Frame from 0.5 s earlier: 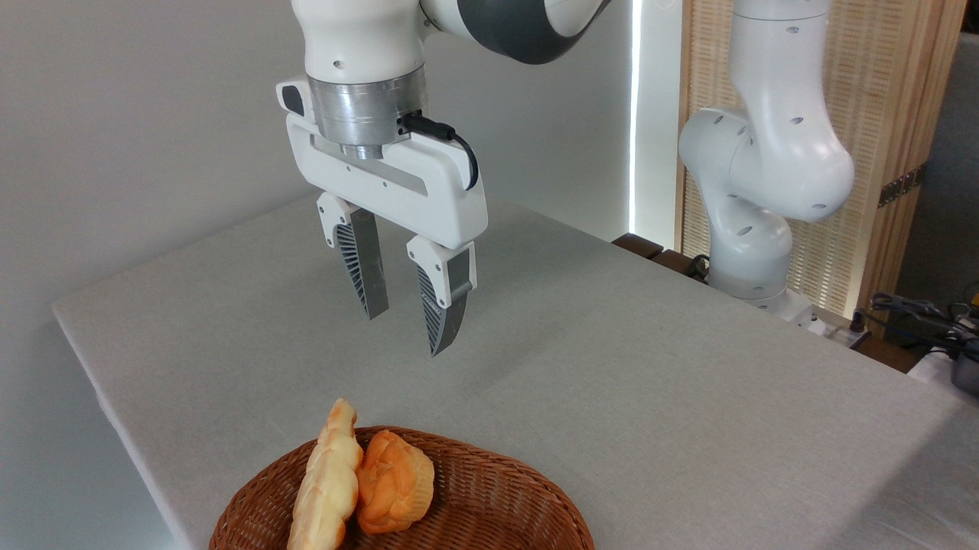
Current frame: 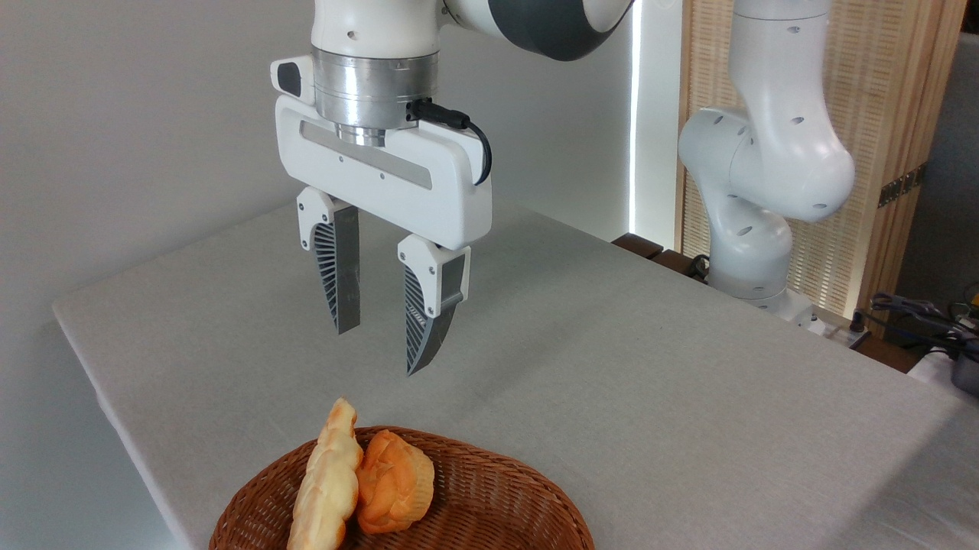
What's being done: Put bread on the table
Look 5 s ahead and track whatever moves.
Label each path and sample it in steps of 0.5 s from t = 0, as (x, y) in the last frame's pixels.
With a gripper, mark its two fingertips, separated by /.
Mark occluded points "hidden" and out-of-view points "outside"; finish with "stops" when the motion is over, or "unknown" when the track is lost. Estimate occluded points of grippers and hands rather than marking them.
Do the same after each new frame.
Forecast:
long pale braided bread: (326, 486) (326, 486) (326, 486) (326, 486) (326, 486) (325, 488) (325, 491) (325, 491) (314, 481) (337, 408) (410, 356)
round orange muffin: (393, 481) (393, 481) (393, 481) (393, 481) (393, 481) (393, 482) (393, 483) (393, 483) (400, 496) stops
robot gripper: (347, 330)/(416, 371) (324, 361)/(393, 406) (301, 393)/(370, 442) (290, 455)/(354, 503) (289, 475)/(350, 523) (294, 483)/(354, 532) (311, 489)/(350, 522) (313, 488)/(345, 516) (308, 459)/(337, 488) (335, 367)/(361, 396) (398, 325)/(427, 348)

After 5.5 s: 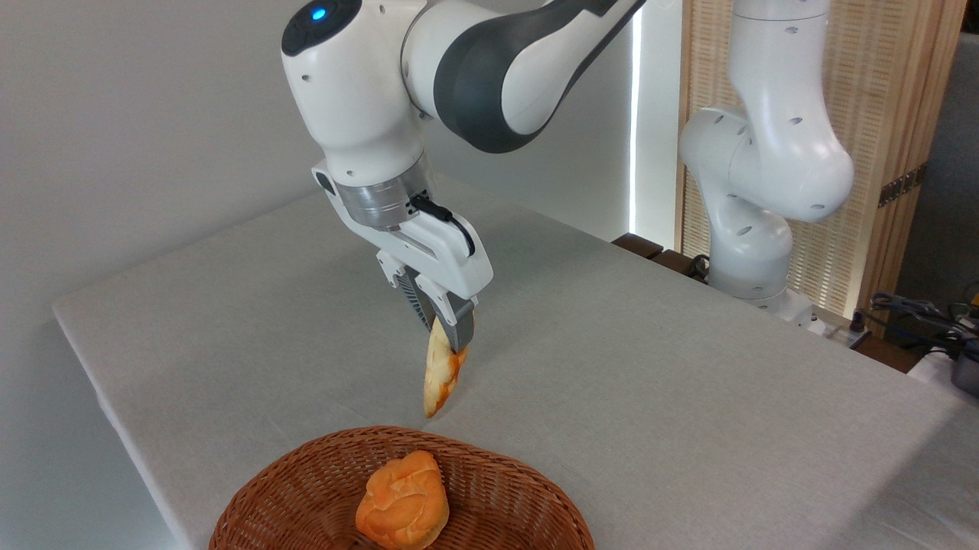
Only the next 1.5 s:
long pale braided bread: (447, 356) (501, 343) stops
robot gripper: (434, 327)/(462, 350) (428, 327)/(472, 358) (388, 318)/(435, 350) (374, 319)/(428, 356)

